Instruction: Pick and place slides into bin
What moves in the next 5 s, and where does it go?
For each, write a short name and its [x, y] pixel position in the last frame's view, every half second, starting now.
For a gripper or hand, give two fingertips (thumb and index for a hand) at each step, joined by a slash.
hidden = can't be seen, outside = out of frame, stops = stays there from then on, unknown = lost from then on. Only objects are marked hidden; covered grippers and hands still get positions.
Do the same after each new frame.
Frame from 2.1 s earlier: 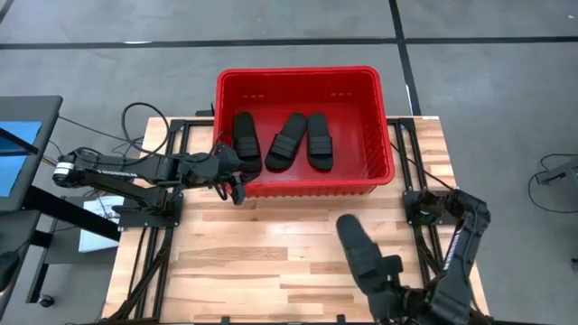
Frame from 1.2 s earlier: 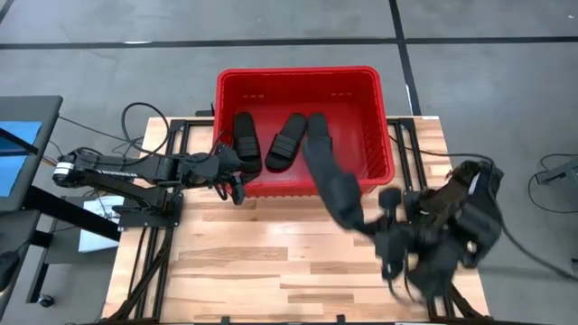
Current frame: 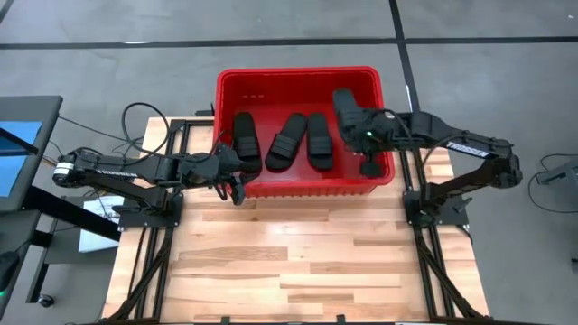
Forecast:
black slide sandal: [350, 123] [353, 129] [353, 135] [352, 135] [352, 137] [351, 138] [352, 139] [352, 139] [353, 140] [353, 144] [352, 147]
robot's right gripper: [355, 144]/[355, 144] [356, 146]/[356, 146] [356, 151]/[356, 151] [354, 151]/[354, 151] [353, 152]/[353, 152] [353, 152]/[353, 152] [355, 153]/[355, 153] [357, 155]/[357, 155] [358, 151]/[358, 151] [356, 156]/[356, 156] [355, 166]/[355, 165]

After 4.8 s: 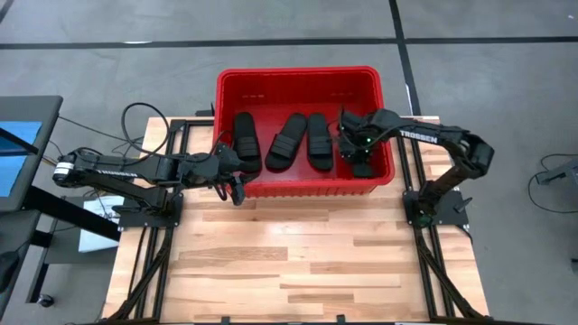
robot's left gripper: [256, 166]/[259, 174] [256, 166]/[259, 174] [256, 166]/[259, 174] [256, 166]/[259, 174] [255, 155]/[259, 163] [245, 145]/[250, 153] [242, 135]/[248, 143] stops
robot's right gripper: [353, 163]/[353, 163] [355, 168]/[355, 162] [355, 162]/[355, 152] [349, 125]/[351, 114] [360, 128]/[362, 117] [361, 132]/[363, 122] [366, 135]/[367, 124] [364, 137]/[365, 126] [352, 133]/[353, 126] [348, 119]/[348, 119] [337, 121]/[337, 121]

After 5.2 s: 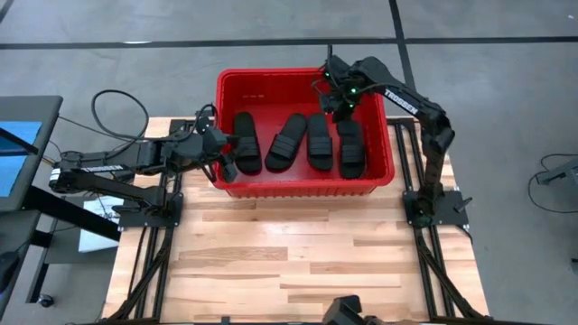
robot's left gripper: [242, 137]/[247, 145] [244, 134]/[248, 143] [222, 96]/[230, 104] [220, 92]/[228, 100] [219, 92]/[227, 100] [219, 91]/[227, 100] [219, 91]/[227, 100] [219, 93]/[227, 102] [219, 93]/[227, 102] [219, 91]/[227, 100] [237, 85]/[243, 94]
robot's right gripper: [333, 123]/[333, 123] [328, 120]/[328, 120] [325, 123]/[325, 123] [316, 140]/[316, 140] [305, 146]/[305, 146] [303, 142]/[303, 142] [306, 142]/[306, 142] [318, 141]/[318, 141] [325, 140]/[325, 140] [307, 126]/[307, 126] [296, 111]/[296, 111]

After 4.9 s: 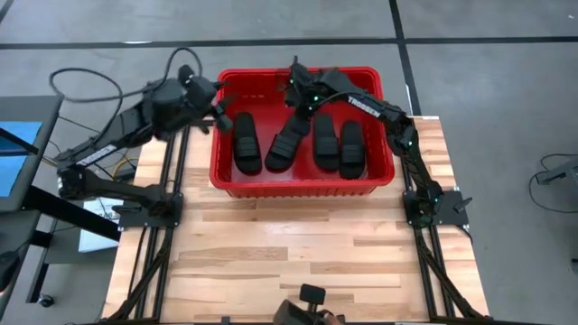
hand on the left: outside outside [240, 323]/[229, 318] [250, 322]/[241, 316] [260, 322]/[253, 315] [269, 321]/[264, 313] [269, 320]/[266, 310] [257, 322]/[256, 310] [260, 320]/[264, 303] [257, 321]/[258, 307] [251, 321]/[248, 310]
robot's left gripper: [227, 82]/[235, 91] [268, 95]/[271, 103] [286, 109]/[286, 117] [282, 132]/[280, 139] [290, 128]/[289, 136] [292, 129]/[292, 137] [292, 129]/[291, 129] [287, 128]/[287, 128] [289, 131]/[289, 131] [285, 134]/[285, 134] [271, 144]/[271, 144]
robot's right gripper: [298, 119]/[298, 119] [313, 83]/[313, 83] [333, 79]/[333, 79] [338, 84]/[338, 84] stops

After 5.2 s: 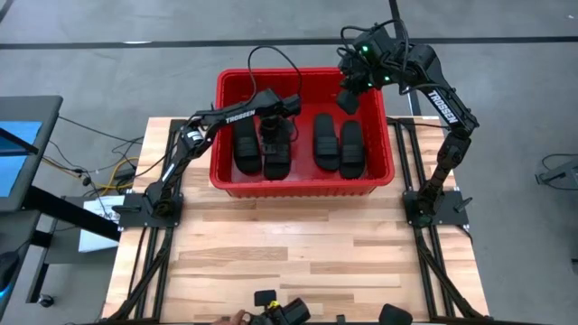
black slide sandal: [277, 148] [278, 148] [278, 148] [278, 148] [278, 148] [271, 147] [267, 147] stops
hand on the left: [247, 321]/[243, 311] [261, 322]/[261, 311] [275, 322]/[280, 312] [275, 323]/[279, 315] [271, 322]/[270, 313] [269, 321]/[264, 312] [266, 320]/[261, 311] [266, 318]/[262, 307] [279, 310]/[278, 296] outside outside
robot's left gripper: [266, 143]/[266, 143] [287, 129]/[287, 129] [300, 136]/[300, 136] [297, 147]/[297, 147] [291, 148]/[291, 148] [284, 148]/[284, 148] [277, 143]/[277, 143] [278, 141]/[278, 141] [299, 124]/[299, 124] [299, 126]/[299, 126] [273, 81]/[273, 81]

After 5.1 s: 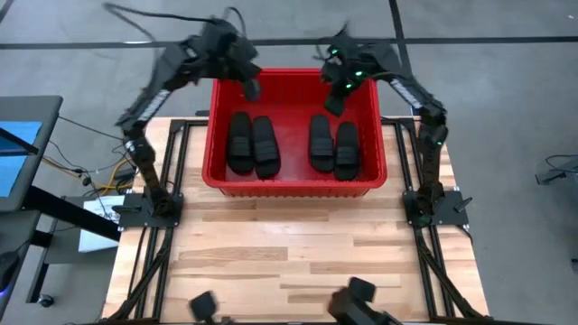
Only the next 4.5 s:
robot's left gripper: [264, 73]/[264, 73] [236, 69]/[236, 69] [231, 72]/[231, 72] [232, 76]/[232, 76] [232, 76]/[232, 76] [233, 76]/[233, 76] stops
robot's right gripper: [329, 98]/[329, 98] [321, 120]/[321, 120] [326, 132]/[326, 132] [322, 138]/[322, 138] [326, 145]/[326, 145] [321, 138]/[321, 138] [325, 132]/[325, 132] [332, 146]/[332, 146] [332, 149]/[332, 149] [323, 134]/[323, 134]

